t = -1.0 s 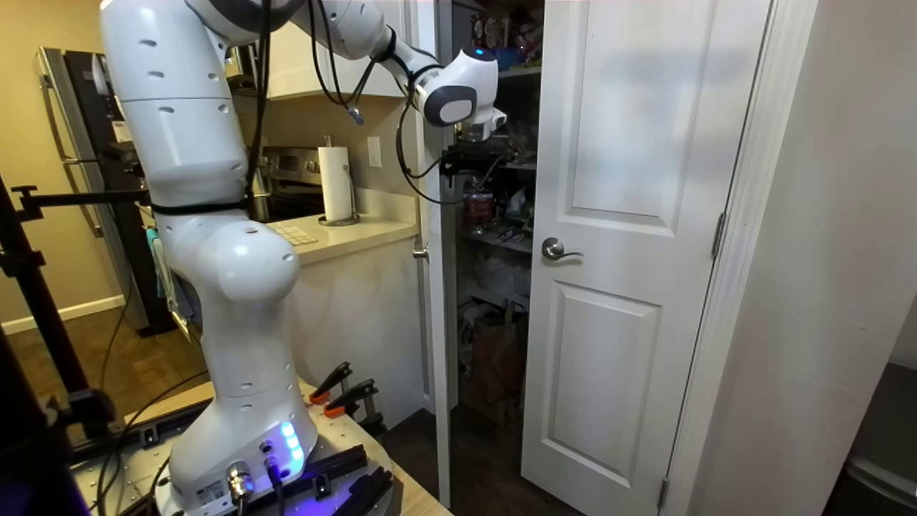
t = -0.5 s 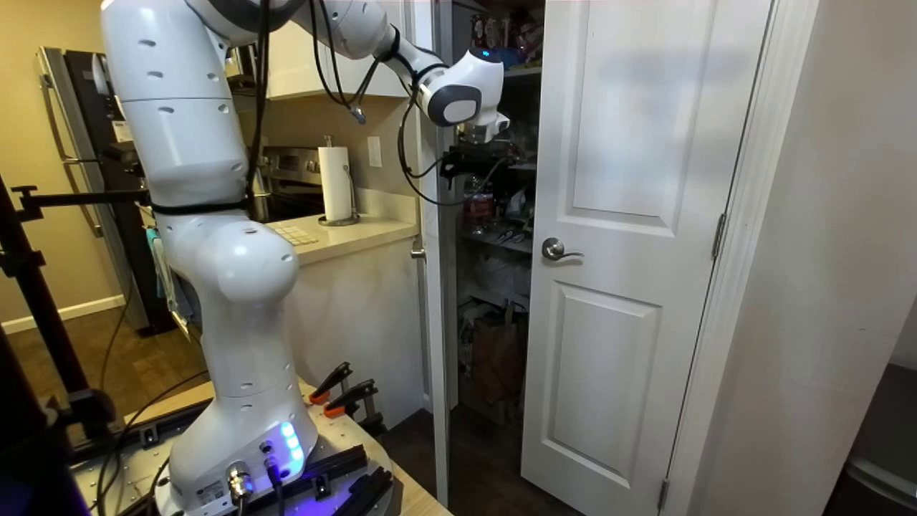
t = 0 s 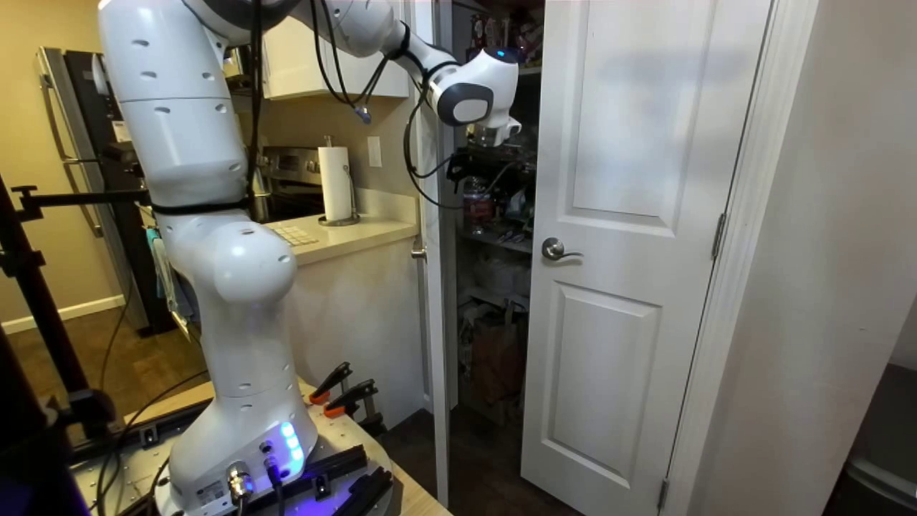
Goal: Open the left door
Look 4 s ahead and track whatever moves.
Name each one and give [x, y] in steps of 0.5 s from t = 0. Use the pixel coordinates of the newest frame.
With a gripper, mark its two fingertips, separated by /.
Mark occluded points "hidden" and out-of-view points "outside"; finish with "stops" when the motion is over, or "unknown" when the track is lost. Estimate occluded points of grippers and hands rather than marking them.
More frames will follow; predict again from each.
white panelled pantry door: [437, 229] [433, 229] [428, 229] [419, 228] [415, 228] [410, 227] [405, 225] stops
gripper: [489, 198]/[456, 193] [464, 199]/[432, 193] [450, 194]/[420, 190] [428, 192]/[401, 188] [420, 188]/[395, 185] [406, 181]/[386, 177] [399, 179]/[381, 175] [407, 185]/[385, 179] [408, 185]/[385, 179]

